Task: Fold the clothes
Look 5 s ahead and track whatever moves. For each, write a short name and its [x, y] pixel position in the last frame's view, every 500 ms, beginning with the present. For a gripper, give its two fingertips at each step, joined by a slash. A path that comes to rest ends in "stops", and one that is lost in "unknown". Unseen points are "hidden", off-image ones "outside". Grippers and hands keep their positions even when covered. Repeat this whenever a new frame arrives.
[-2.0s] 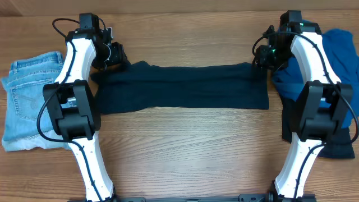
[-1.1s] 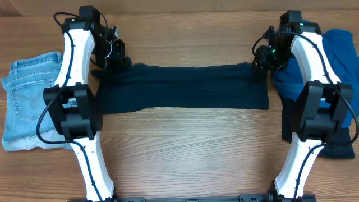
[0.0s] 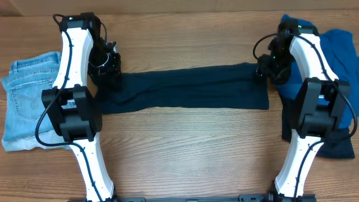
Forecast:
dark navy garment: [181, 89] [181, 89] [181, 89] [181, 89] [181, 89] [179, 89] [195, 87] [190, 87] [179, 89] [177, 89] [176, 89]
robot's right gripper: [256, 78]/[271, 81] [250, 60]/[266, 65] [256, 67]/[264, 70] [263, 69]/[266, 70] [265, 85]/[280, 88] [253, 85]/[264, 90] [264, 86]/[265, 86] [249, 78]/[249, 78] [192, 81]/[196, 81] [184, 92]/[198, 88] [207, 87]/[223, 85]

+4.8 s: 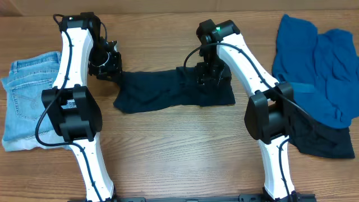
dark navy garment: [176, 89] [176, 89] [176, 89] [176, 89] [176, 89] [176, 89] [176, 89] [171, 90] [157, 91] [146, 92] [149, 92]
robot's left gripper: [115, 81]/[123, 79] [116, 81]/[124, 79] [116, 80]/[124, 79] [116, 80]/[124, 78] [116, 80]/[124, 79] [113, 82]/[127, 79] [117, 99]/[135, 95] [127, 100]/[127, 100] [78, 73]/[78, 73] [144, 78]/[145, 78] [148, 80]/[150, 81]
robot's right gripper: [201, 89]/[218, 86] [203, 102]/[217, 99] [184, 116]/[195, 110] [179, 85]/[192, 79] [188, 83]/[194, 81] [184, 83]/[195, 80] [218, 55]/[234, 54] [218, 55]/[235, 54] [219, 59]/[236, 58] stops

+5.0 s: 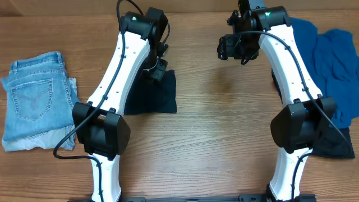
dark navy garment: [149, 92] [151, 91] [146, 91] [146, 91] [155, 91] [165, 90] [169, 90] [169, 90] [169, 90] [170, 93] [174, 101]
robot's left gripper: [148, 80]/[150, 81] [167, 83]/[176, 87] [95, 76]/[108, 73] [85, 78]/[101, 73] [85, 77]/[102, 72] [86, 77]/[102, 72] [86, 77]/[104, 71] [115, 50]/[131, 50] [139, 67]/[152, 67] [141, 80]/[154, 81] [145, 86]/[158, 86]
robot's right gripper: [219, 59]/[236, 58] [218, 62]/[236, 61] [170, 80]/[186, 73] [152, 101]/[165, 92] [160, 96]/[160, 96] [186, 81]/[187, 81] [192, 94]/[205, 89] [156, 90]/[161, 84] [156, 93]/[159, 90] [161, 99]/[164, 95] [171, 118]/[177, 114]

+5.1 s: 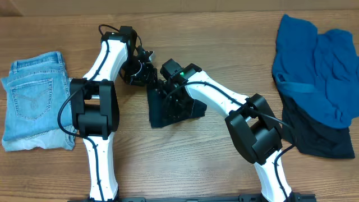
dark navy garment: [175, 102] [186, 115] [183, 112] [180, 108] [177, 105] [177, 105] [177, 105] [179, 105] stops
robot's left gripper: [145, 86]/[158, 86] [142, 88]/[154, 89] [142, 88]/[155, 89] [147, 89]/[159, 89] [147, 90]/[159, 90] [147, 91]/[159, 91] [153, 91]/[163, 90] [163, 92]/[166, 92] [167, 94]/[170, 94] [162, 91]/[168, 91] [168, 93]/[173, 93]
robot's right gripper: [171, 120]/[178, 115] [183, 133]/[192, 127] [194, 110]/[206, 105] [203, 128]/[217, 126] [191, 97]/[205, 91] [189, 109]/[201, 105] [195, 109]/[197, 109] [197, 109]/[197, 109] [212, 111]/[212, 111] stops

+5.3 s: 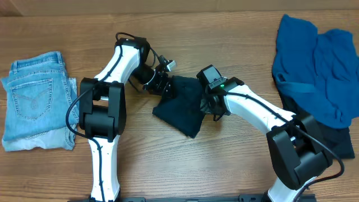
dark navy garment: [182, 105] [182, 105] [182, 105] [182, 105] [182, 105] [182, 105] [182, 103] [181, 103] [179, 102] [176, 101] [172, 100]
robot's left gripper: [171, 96]/[177, 96] [171, 92]/[177, 92] [170, 93]/[176, 93] [174, 97]/[180, 97] [175, 98]/[175, 98] [164, 98]/[172, 99] [159, 99]/[165, 99] [158, 99]/[165, 99] [158, 99]/[165, 99] [151, 96]/[160, 95] [148, 96]/[159, 94]
robot's right gripper: [212, 111]/[213, 111] [212, 111]/[213, 111] [212, 111]/[213, 111] [212, 111]/[213, 111] [212, 111]/[213, 111] [213, 112]/[214, 112] [204, 82]/[210, 81] [180, 94]/[182, 94] [197, 76]/[201, 76] [201, 87]/[207, 87] [190, 109]/[196, 109]

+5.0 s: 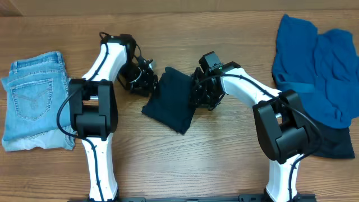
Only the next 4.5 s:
dark navy garment: [172, 100] [172, 100] [174, 103] [134, 85] [74, 76] [40, 84] [36, 81] [51, 69] [52, 72] [49, 80]
robot's left gripper: [148, 96]/[159, 94] [150, 87]/[166, 87] [167, 102]/[168, 102] [122, 84]/[123, 84] [64, 74]/[64, 74] [20, 84]/[21, 84] [29, 83]/[30, 83] [54, 61]/[55, 61] [46, 70]/[46, 70] [35, 81]/[35, 81]
robot's right gripper: [190, 109]/[196, 109] [188, 109]/[196, 109] [188, 109]/[196, 109] [207, 89]/[214, 89] [220, 87]/[227, 86] stops

